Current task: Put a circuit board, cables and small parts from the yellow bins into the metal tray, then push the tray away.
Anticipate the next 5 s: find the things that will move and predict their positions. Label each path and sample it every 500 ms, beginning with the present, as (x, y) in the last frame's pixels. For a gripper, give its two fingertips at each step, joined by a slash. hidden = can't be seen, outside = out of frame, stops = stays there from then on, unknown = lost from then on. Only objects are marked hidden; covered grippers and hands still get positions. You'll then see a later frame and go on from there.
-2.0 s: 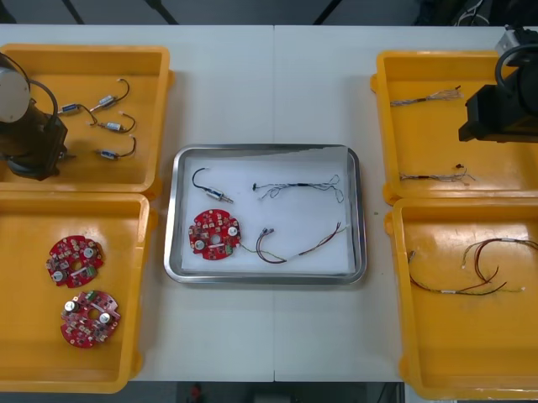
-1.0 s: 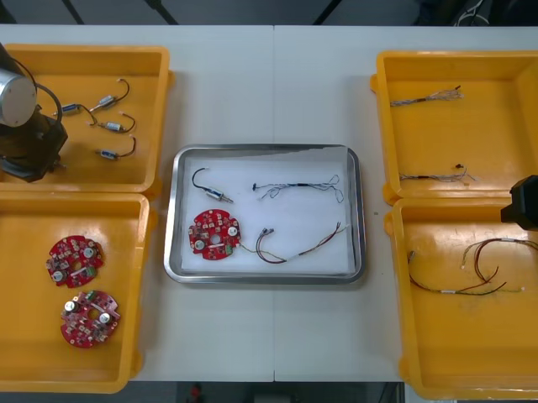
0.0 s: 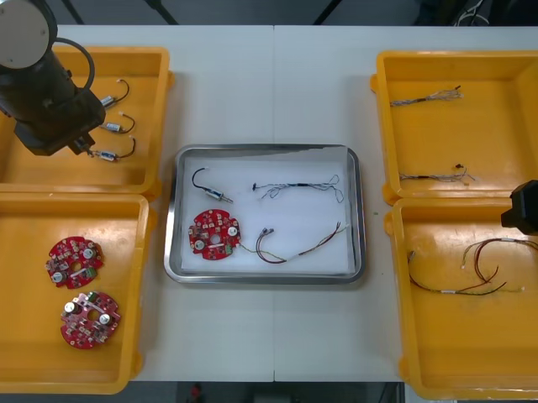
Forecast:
small silver motor with black wire: (75, 147) (107, 149) (136, 154) (182, 160) (216, 173) (228, 180) stops
left gripper: (81, 154)/(87, 146) (113, 154)/(118, 147) (141, 161)/(146, 153) (187, 167)/(191, 159) (220, 179)/(224, 171) (231, 186)/(235, 177) (230, 189)/(238, 175) (213, 182)/(228, 163) (192, 173)/(214, 150) (133, 167)/(167, 142) (53, 170)/(93, 152)
right gripper: (504, 222)/(536, 228) (504, 222)/(536, 228) (504, 222)/(536, 228) (504, 222)/(536, 228) (504, 222)/(536, 228) (504, 222)/(536, 228) (504, 222)/(536, 228) (504, 222)/(536, 228) (504, 222)/(536, 228) (485, 218)/(522, 226) (424, 212)/(457, 224)

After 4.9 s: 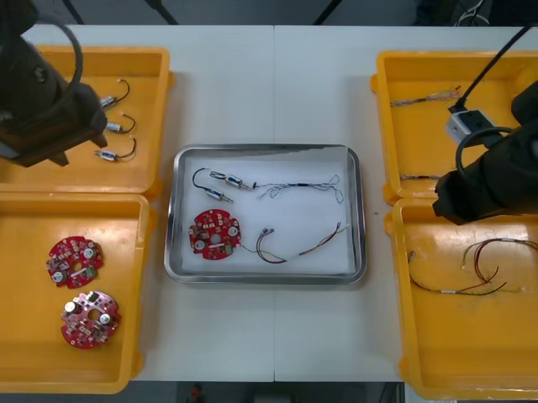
small silver motor with black wire: (231, 180) (231, 180) (231, 180) (231, 180) (231, 180) (235, 178) (235, 157) (233, 123) (235, 90) (236, 68) (241, 48)
metal tray with white liner: (265, 214) (265, 214) (265, 214) (265, 214) (265, 214) (266, 213) (265, 190) (262, 154) (263, 118) (263, 93) (268, 73)
small silver motor with black wire: (211, 190) (211, 190) (211, 190) (211, 190) (211, 190) (214, 187) (215, 165) (214, 132) (216, 98) (218, 75) (223, 56)
round red circuit board: (214, 234) (214, 234) (214, 234) (214, 234) (214, 234) (215, 231) (215, 207) (214, 172) (216, 135) (218, 111) (224, 90)
thin grey twisted cable: (299, 187) (299, 187) (299, 187) (299, 187) (299, 187) (302, 187) (301, 167) (297, 134) (297, 101) (297, 78) (301, 59)
left gripper: (64, 165)/(104, 145) (8, 191)/(50, 181) (5, 206)/(42, 198) (1, 220)/(34, 215) (0, 224)/(33, 219) stops
right gripper: (436, 211)/(471, 221) (376, 218)/(403, 238) (336, 238)/(355, 261) (297, 258)/(306, 285) (282, 265)/(286, 290) (277, 271)/(278, 286) (273, 250)/(274, 260) (268, 210)/(268, 220) (267, 171)/(267, 180) (267, 142)/(266, 151) (275, 119)/(274, 128)

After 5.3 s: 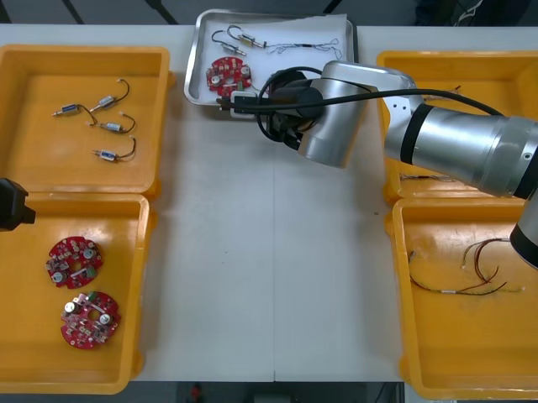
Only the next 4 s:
right gripper: (281, 105)/(279, 114) (282, 101)/(278, 119) (287, 101)/(281, 125) (312, 102)/(313, 127) (366, 115)/(385, 131) (436, 141)/(468, 148) (492, 173)/(525, 175) (511, 198)/(536, 199) (515, 208)/(536, 209)

